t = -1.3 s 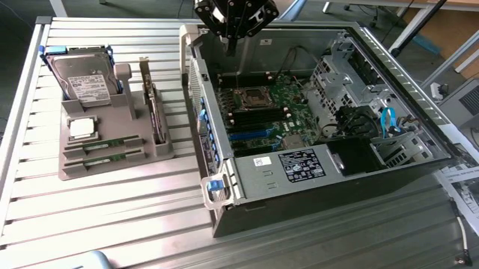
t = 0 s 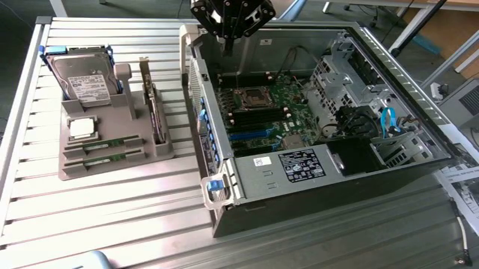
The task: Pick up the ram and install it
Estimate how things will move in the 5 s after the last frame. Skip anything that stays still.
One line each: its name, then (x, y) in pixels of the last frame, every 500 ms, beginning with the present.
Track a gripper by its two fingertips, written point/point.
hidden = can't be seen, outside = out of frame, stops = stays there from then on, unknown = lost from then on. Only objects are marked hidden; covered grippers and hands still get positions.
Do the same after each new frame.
black gripper: (226, 55)/(230, 55) (225, 55)/(229, 55) (224, 55)/(228, 55) (224, 55)/(228, 55) (223, 55)/(227, 55) (223, 55)/(227, 55) (221, 55)/(225, 55) (220, 55)/(224, 55) (218, 55)/(222, 55) stops

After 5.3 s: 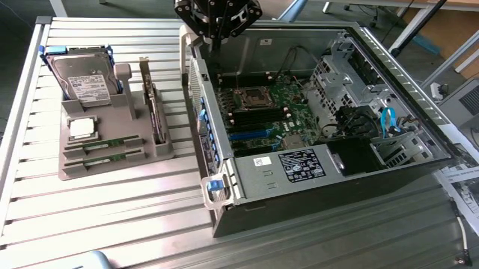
black gripper: (213, 55)/(217, 55) (211, 55)/(215, 55) (210, 55)/(213, 55) (208, 55)/(211, 55) (206, 55)/(210, 55) (204, 55)/(208, 55) (201, 56)/(205, 56) (199, 56)/(202, 56) (196, 56)/(200, 56) (194, 56)/(197, 56) (192, 56)/(195, 56)

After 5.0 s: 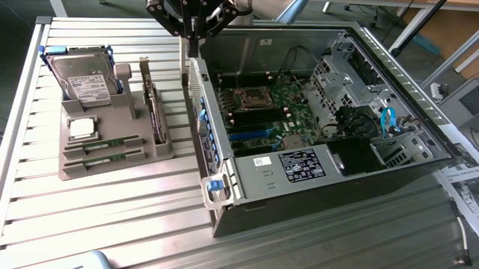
black gripper: (192, 56)/(195, 56) (189, 56)/(193, 56) (186, 56)/(190, 56) (183, 56)/(187, 56) (180, 57)/(184, 57) (175, 57)/(179, 57) (172, 57)/(176, 57) (168, 57)/(172, 57) (165, 57)/(169, 57) (162, 57)/(166, 57) (158, 57)/(162, 57)

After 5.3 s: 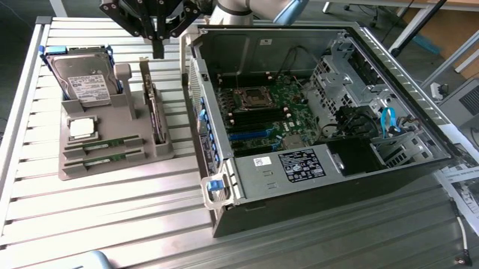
black gripper: (156, 58)/(160, 58) (154, 58)/(158, 58) (151, 58)/(155, 58) (149, 58)/(152, 58) (146, 58)/(150, 58) (144, 58)/(147, 58) (141, 58)/(145, 58) (139, 58)/(143, 58) (137, 58)/(140, 58) (134, 58)/(138, 58) (132, 58)/(135, 58)

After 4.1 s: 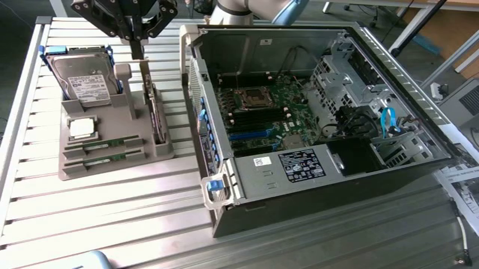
black gripper: (136, 58)/(140, 58) (134, 58)/(137, 58) (131, 58)/(135, 58) (129, 58)/(132, 58) (126, 58)/(130, 58) (124, 59)/(128, 59) (122, 59)/(126, 59) (119, 59)/(123, 59) (116, 59)/(120, 59) (114, 59)/(118, 59) (111, 59)/(115, 59)

